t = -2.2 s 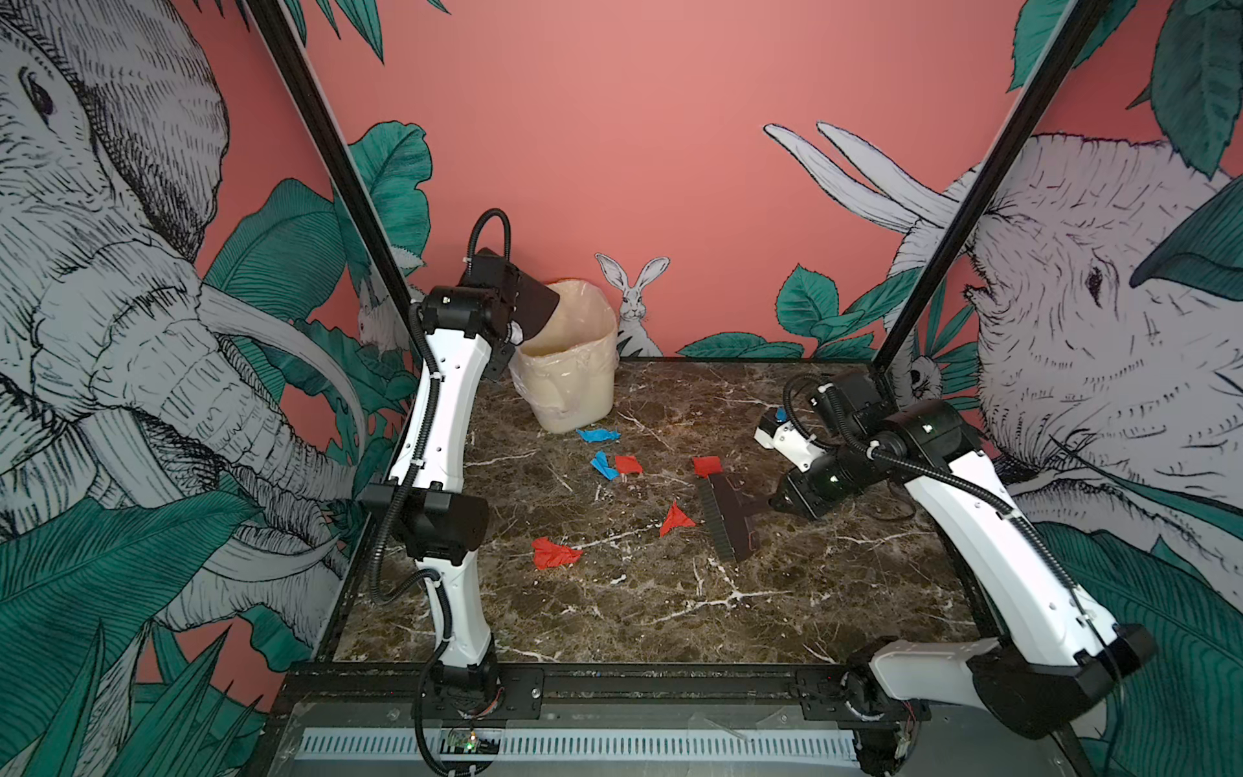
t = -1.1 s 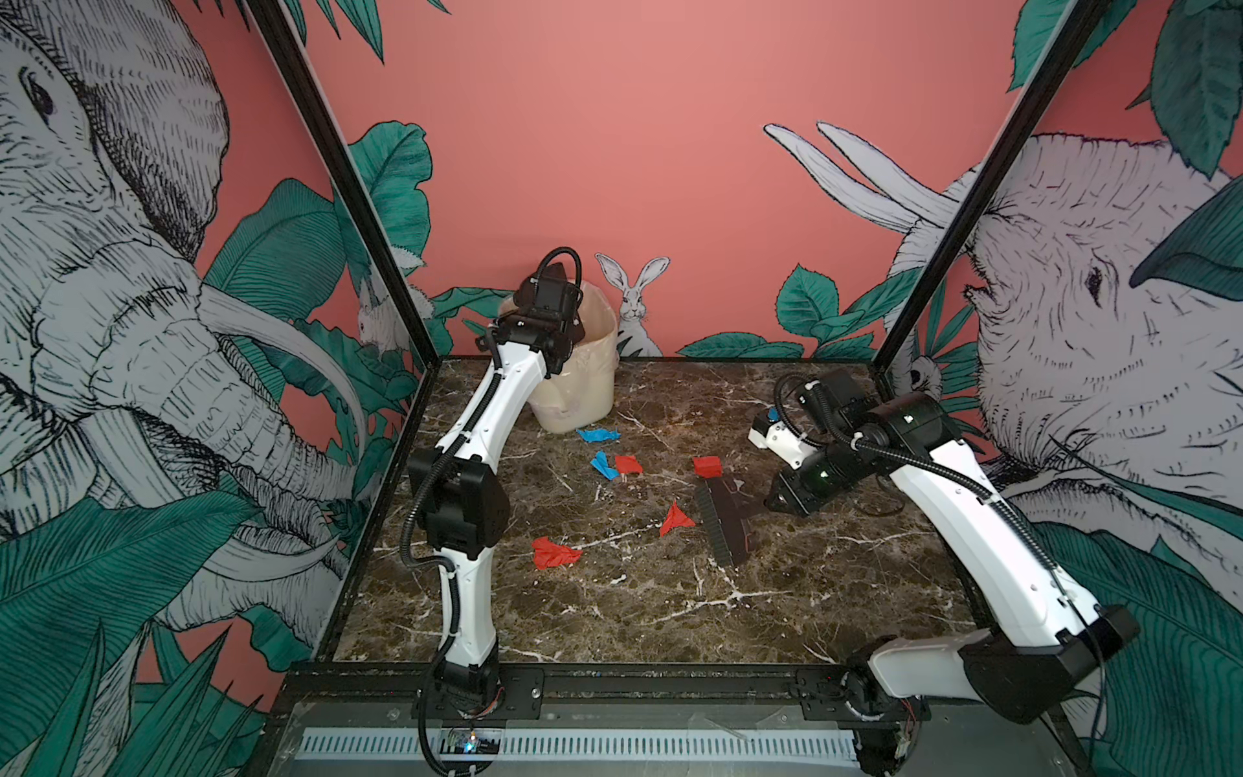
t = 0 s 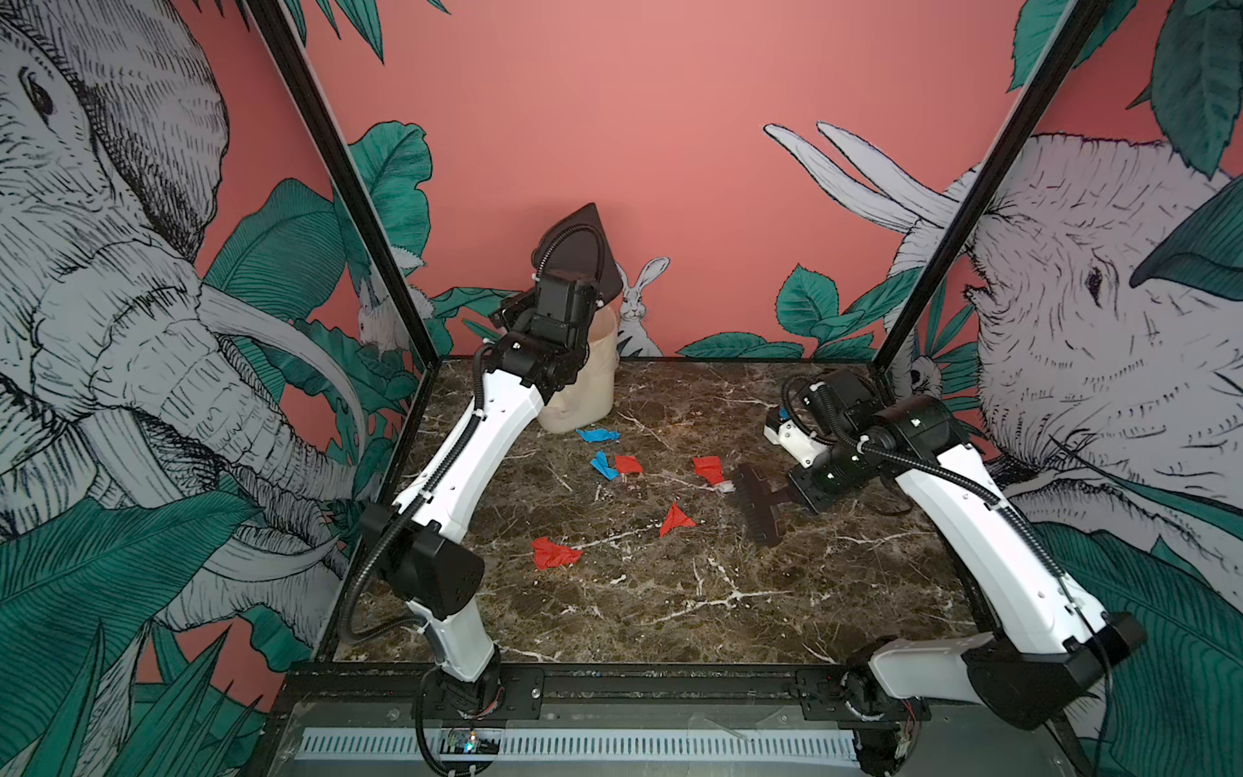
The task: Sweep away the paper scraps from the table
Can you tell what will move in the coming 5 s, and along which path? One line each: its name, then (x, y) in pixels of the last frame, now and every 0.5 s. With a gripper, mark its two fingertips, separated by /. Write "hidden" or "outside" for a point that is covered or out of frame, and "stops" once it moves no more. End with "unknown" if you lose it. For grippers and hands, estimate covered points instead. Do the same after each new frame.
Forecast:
dark brown dustpan: (577, 260) (623, 375) (620, 490) (627, 537) (636, 550) (642, 558) (646, 564) (650, 570) stops
dark brown hand brush: (761, 501) (765, 488) (734, 493) (720, 493) (715, 493) stops
robot's left gripper: (507, 303)/(513, 314) (556, 425)/(566, 434) (557, 554)/(568, 562) (566, 600)/(577, 608) (580, 607)/(591, 615) (582, 610)/(592, 619) (584, 615)/(594, 625) (586, 620)/(596, 630) stops
robot's right gripper: (790, 498)/(797, 493) (785, 484)/(792, 479) (751, 487)/(756, 480) (730, 482)/(734, 475) (718, 484)/(722, 477) (713, 485)/(717, 478) (712, 489)/(715, 481) (712, 489)/(716, 482) (713, 490)/(716, 483) (710, 493)/(714, 485) (693, 522)/(696, 514)

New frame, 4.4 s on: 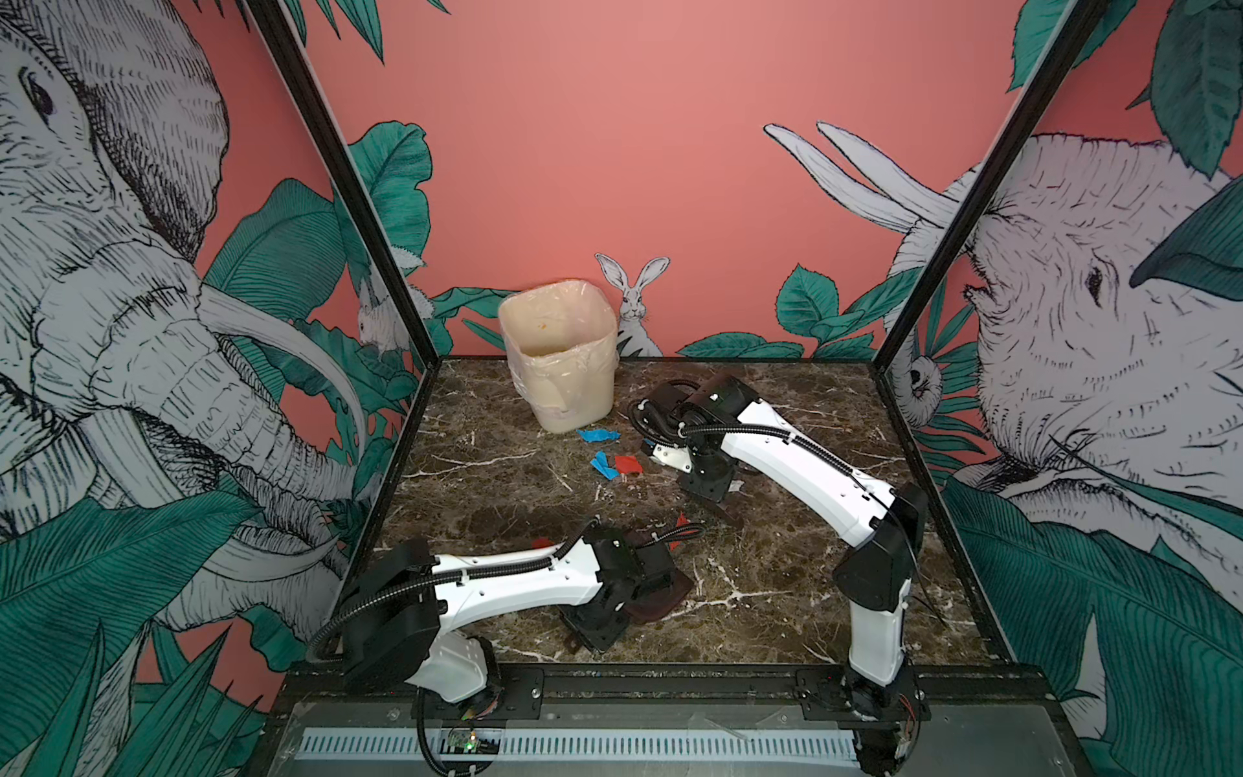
dark brown dustpan: (647, 579) (647, 576) (648, 572) (649, 569) (655, 532) (612, 482) (558, 440) (505, 393) (494, 337) (497, 321) (510, 314)
dark brown hand brush: (709, 495) (710, 497) (710, 498) (711, 499) (748, 507) (738, 506) (731, 505) (730, 505) (728, 508) (725, 514) (724, 518)
red paper scrap: (678, 530) hidden hidden hidden (660, 530) (615, 481) (559, 437) (505, 392) (495, 340) (498, 324) (516, 327)
robot's left gripper: (580, 630)/(590, 640) (587, 629)/(597, 639) (586, 630)/(596, 640) (587, 621)/(597, 631) (595, 591)/(606, 600) (568, 542)/(581, 549) (502, 507)/(516, 511) (468, 471)/(483, 473) (459, 409)/(473, 412) (451, 382)/(465, 386) (453, 362)/(465, 370)
robot's right gripper: (712, 491)/(715, 484) (698, 514)/(701, 505) (683, 540)/(686, 531) (730, 497)/(736, 490) (775, 505)/(782, 500) (770, 504)/(777, 500) stops

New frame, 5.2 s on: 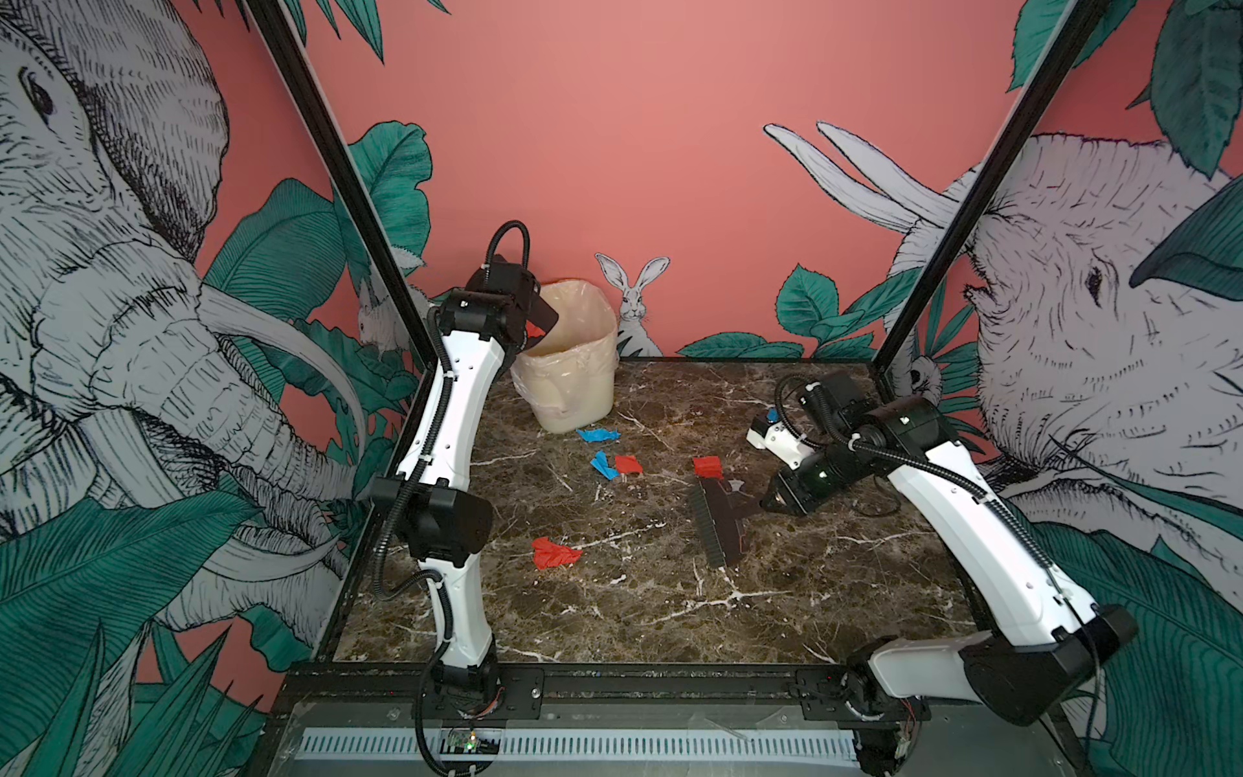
dark brown dustpan: (519, 311) (544, 314) (555, 293) (557, 257) (579, 309) (616, 419) (625, 466) (635, 505) (641, 532) (647, 556) (652, 571)
dark brown hand brush: (724, 519) (726, 520) (736, 513) (751, 500) (759, 486) (763, 471) (749, 476) (741, 470) (728, 484) (713, 505) (711, 511)
red paper scrap: (707, 468) (707, 468) (707, 468) (707, 468) (707, 468) (707, 468) (705, 470) (705, 472) (701, 493) (695, 520) (693, 535)
white paper scrap: (726, 486) (726, 486) (726, 486) (726, 486) (726, 486) (726, 486) (723, 490) (716, 510) (715, 523) (715, 534) (715, 545)
robot's left gripper: (457, 355)/(467, 364) (483, 332)/(488, 344) (496, 298)/(497, 311) (482, 288)/(485, 301) (532, 333)/(542, 343) (563, 481)/(573, 489) (565, 533)/(575, 541) (578, 560)/(588, 568) (589, 591)/(600, 600) (588, 618)/(598, 628) (586, 624)/(596, 634)
robot's right gripper: (765, 507)/(771, 503) (766, 508)/(772, 504) (769, 511)/(776, 508) (779, 507)/(786, 503) (797, 471)/(804, 466) (771, 456)/(776, 450) (751, 477)/(755, 470) (755, 474)/(759, 466) (724, 451)/(727, 444) (711, 488)/(713, 480) (727, 499)/(729, 490)

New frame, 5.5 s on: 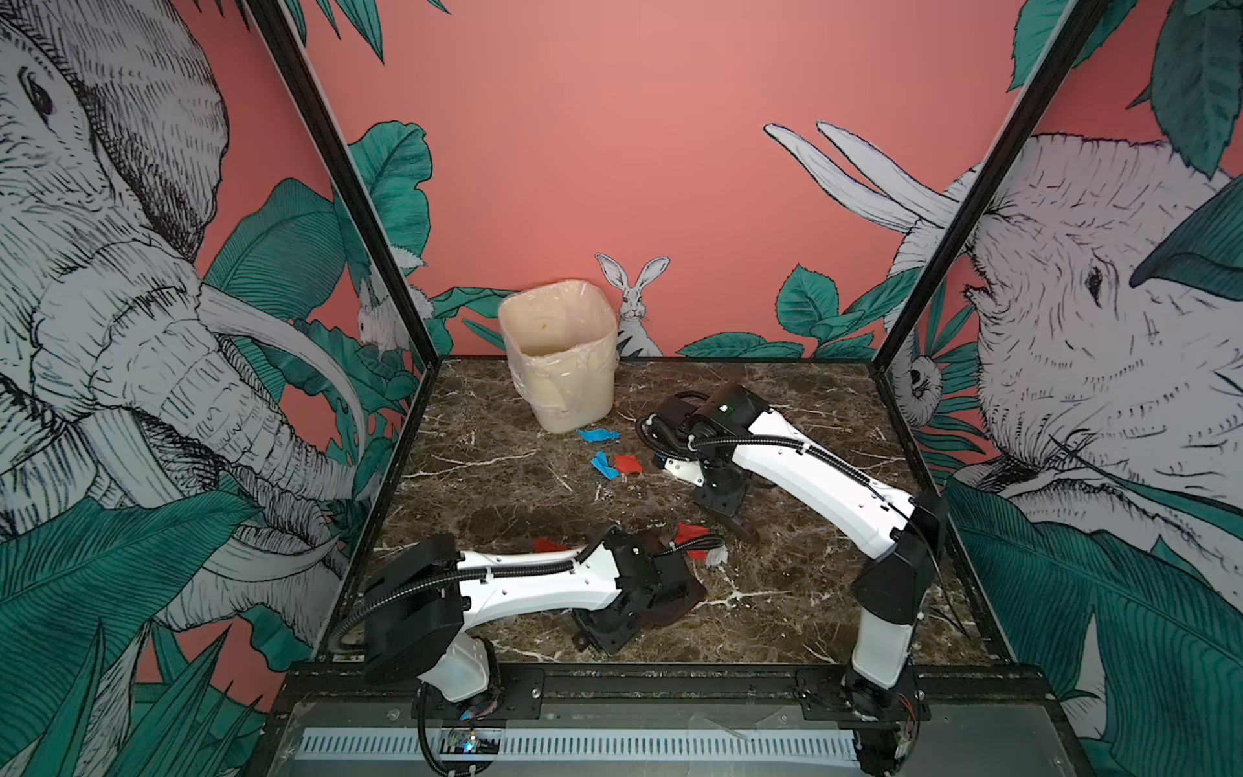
dark brown dustpan: (656, 581) (660, 581) (664, 581) (667, 582) (670, 567) (631, 509) (564, 460) (510, 418) (485, 382) (469, 343) (472, 319)
dark brown hand brush: (719, 507) (707, 522) (695, 536) (690, 523) (741, 494) (746, 503) (738, 507) (730, 517) (730, 519) stops
red paper scrap: (691, 542) hidden hidden hidden hidden (614, 490) (559, 455) (508, 422) (485, 390) (468, 353) (470, 328)
white paper scrap: (715, 556) (707, 573) (699, 591) (694, 600) (693, 585) (656, 517) (591, 459) (533, 417) (508, 384) (491, 347) (489, 324)
robot's left gripper: (588, 628)/(597, 640) (596, 627)/(604, 638) (597, 628)/(606, 639) (600, 627)/(608, 638) (601, 617)/(610, 629) (579, 576)/(591, 584) (522, 537)/(536, 541) (475, 498)/(491, 499) (463, 466)/(478, 466) (449, 418)/(464, 418) (445, 386)/(459, 387)
robot's right gripper: (727, 506)/(731, 498) (720, 515)/(724, 507) (695, 535)/(700, 527) (699, 520)/(704, 512) (763, 490)/(770, 484) (772, 502)/(779, 498) (765, 502)/(772, 498) (763, 510)/(769, 505) (765, 512)/(771, 507) stops

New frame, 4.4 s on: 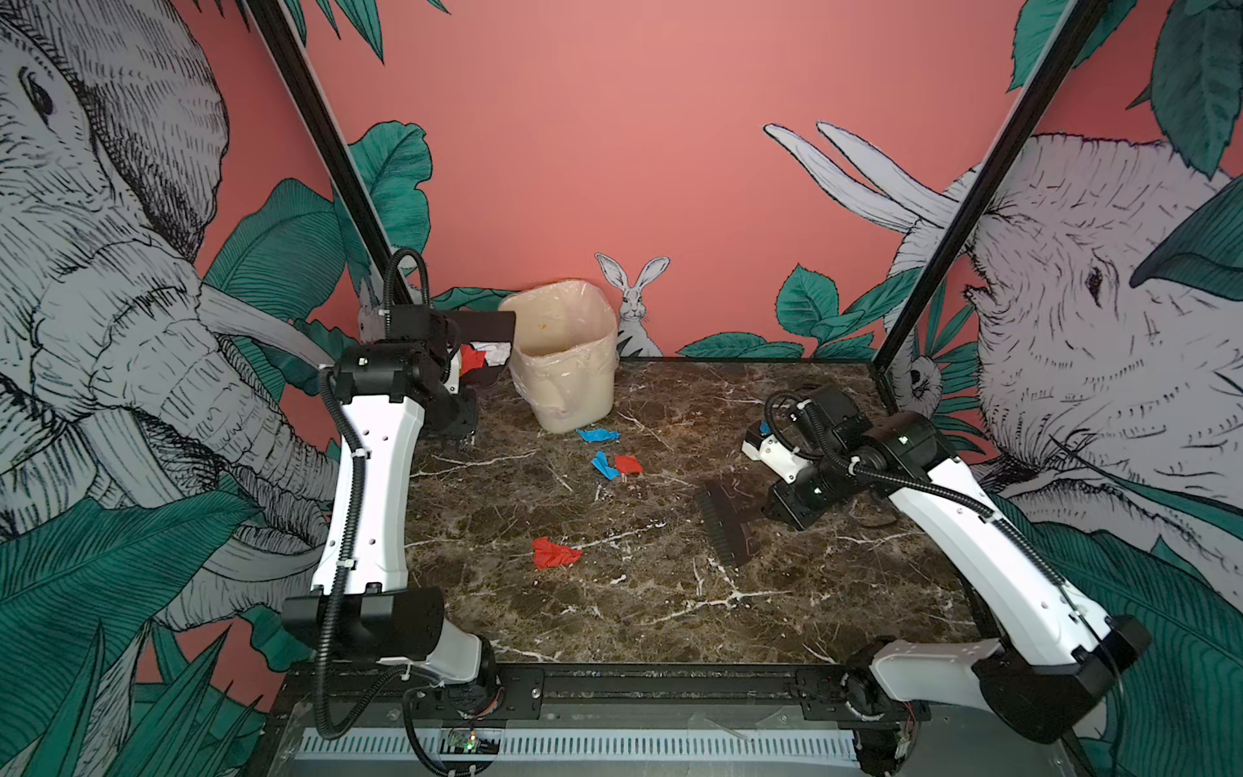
dark brown dustpan: (468, 348) (471, 323) (492, 317) (507, 315) (526, 308) (528, 297) (573, 315) (571, 294) (555, 257) (533, 315) (528, 352)
dark brown hand brush: (730, 521) (729, 527) (727, 531) (725, 534) (726, 534) (726, 536) (726, 538) (726, 538) (709, 538) (609, 552) (552, 546)
red paper scrap: (468, 357) (470, 333) (490, 333) hidden hidden hidden hidden hidden hidden hidden hidden
white paper scrap: (491, 352) (490, 329) (508, 328) (519, 331) (538, 334) hidden hidden hidden hidden hidden hidden
robot's left gripper: (448, 429)/(463, 428) (447, 390)/(461, 391) (456, 377)/(469, 380) (458, 372)/(471, 377) (468, 362)/(480, 369) (473, 343)/(482, 353) (515, 327)/(517, 339) (510, 300)/(511, 312) (494, 294)/(499, 306) (476, 390)/(490, 396) (483, 437)/(498, 442)
robot's right gripper: (767, 514)/(773, 509) (766, 520)/(772, 515) (763, 522)/(769, 517) (760, 520)/(766, 516) (761, 522)/(767, 517) (761, 524)/(767, 519) (762, 524)/(768, 520) (763, 525)/(769, 520) (757, 525)/(763, 521) (660, 537)/(664, 534) (593, 524)/(598, 524)

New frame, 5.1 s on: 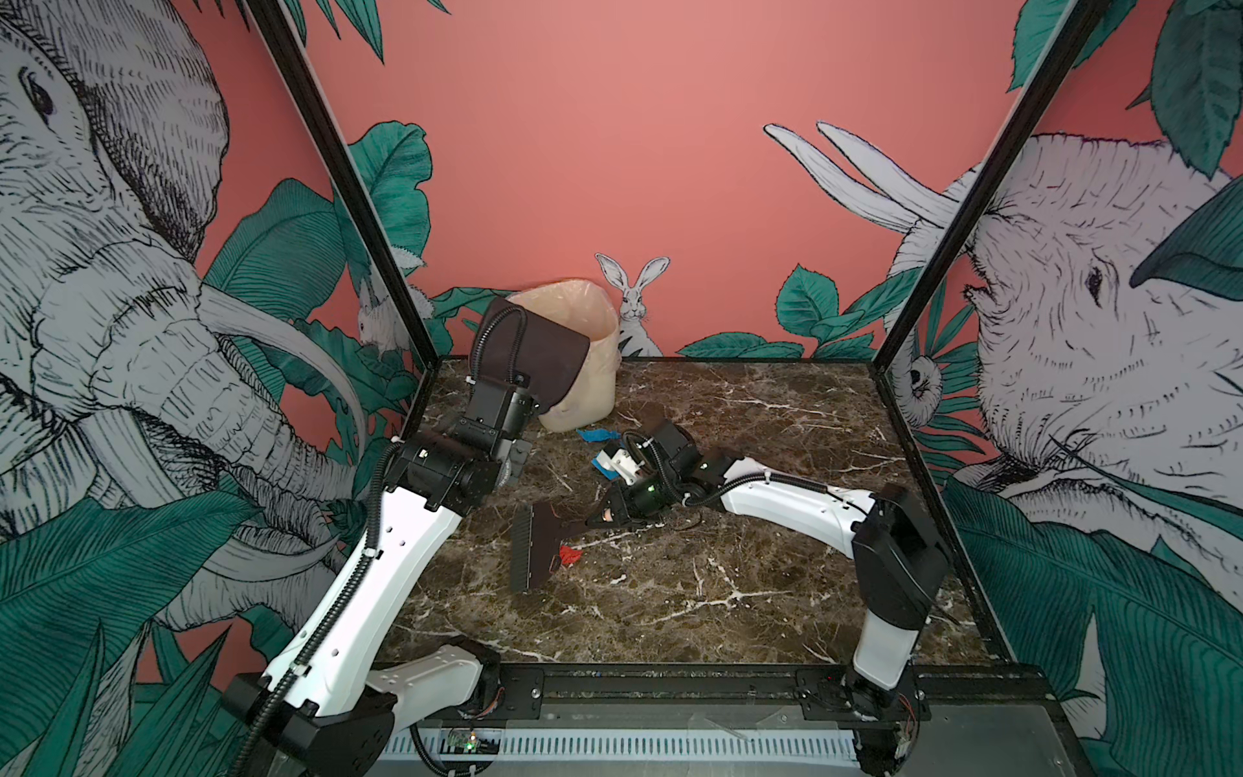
dark brown dustpan: (528, 357) (552, 367) (582, 382) (630, 451) (662, 540) (666, 585) (671, 592) (678, 598) (680, 598) (679, 593) (678, 581)
dark brown hand brush: (544, 544) (596, 542) (701, 535) (744, 511) (773, 524) (774, 531) (762, 539) (757, 548) (741, 553) (724, 541) (739, 503)
large red paper scrap: (557, 554) (604, 561) (704, 569) (723, 567) (723, 567) (723, 569) (723, 569) (723, 569) (723, 569) hidden hidden
robot's left gripper: (485, 440)/(500, 444) (502, 443)/(516, 448) (526, 447)/(539, 454) (564, 506)/(575, 516) (592, 585)/(600, 597) (593, 622)/(600, 635) (597, 623)/(604, 636) (604, 629)/(611, 642) (606, 631)/(613, 645) (606, 631)/(612, 644) (605, 621)/(612, 634)
robot's right gripper: (591, 525)/(596, 526) (646, 524)/(651, 526) (747, 523)/(753, 524) (785, 495)/(793, 494) (804, 510)/(811, 507) (790, 518)/(797, 513) (778, 523)/(785, 518) (772, 529)/(779, 524) (756, 536)/(762, 530) (719, 542)/(725, 536) (759, 495)/(765, 489)

